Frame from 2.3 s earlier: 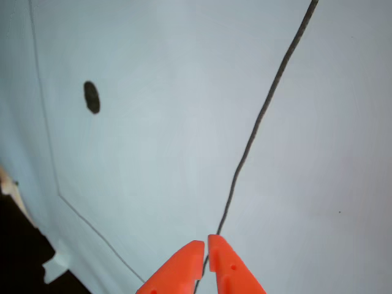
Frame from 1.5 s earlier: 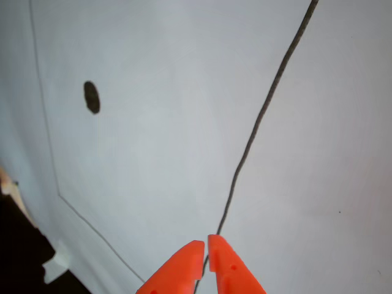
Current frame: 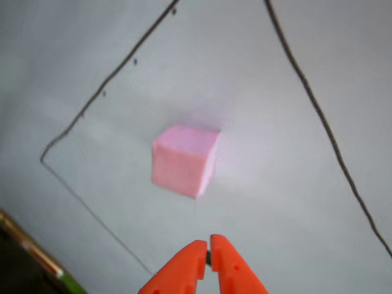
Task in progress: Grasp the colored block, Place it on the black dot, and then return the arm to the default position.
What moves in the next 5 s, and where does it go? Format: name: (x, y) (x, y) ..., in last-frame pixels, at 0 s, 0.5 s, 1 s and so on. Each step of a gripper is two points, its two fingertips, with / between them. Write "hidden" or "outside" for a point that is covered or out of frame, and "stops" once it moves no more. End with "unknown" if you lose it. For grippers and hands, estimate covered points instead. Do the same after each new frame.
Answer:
pink block: (185, 160) (200, 208) (207, 184) (198, 179) (189, 198) (171, 219) (150, 240) (129, 261) (149, 257) (168, 253) (184, 249)
orange gripper: (203, 241)/(214, 235) (203, 241)/(214, 235) (203, 241)/(214, 235) (194, 239)/(214, 235) (117, 236)/(214, 235) (81, 239)/(215, 235) (60, 243)/(215, 235) (39, 247)/(215, 235) (79, 243)/(216, 235) (119, 238)/(217, 236) (151, 235)/(218, 236)

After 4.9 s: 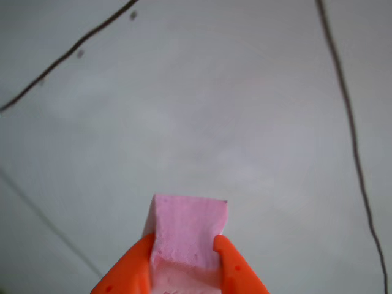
pink block: (184, 249) (184, 249) (184, 249) (184, 249) (184, 250) (184, 250) (184, 250) (184, 250) (182, 249) (171, 240) (183, 195)
orange gripper: (151, 235)/(218, 236) (151, 235)/(218, 236) (151, 235)/(218, 236) (151, 235)/(217, 236) (151, 235)/(217, 236) (151, 235)/(217, 236) (151, 235)/(217, 236) (150, 235)/(216, 236) (147, 234)/(216, 236) (86, 239)/(214, 235) (73, 241)/(212, 236)

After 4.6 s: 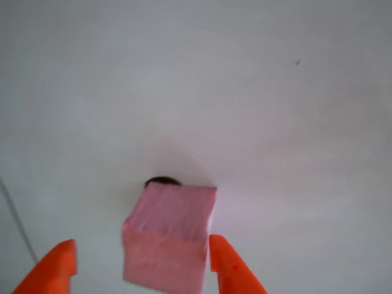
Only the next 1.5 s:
pink block: (169, 238) (186, 184) (195, 154) (169, 153)
orange gripper: (72, 240)/(213, 235) (73, 241)/(212, 236) (169, 241)/(211, 235) (200, 242)/(211, 235)

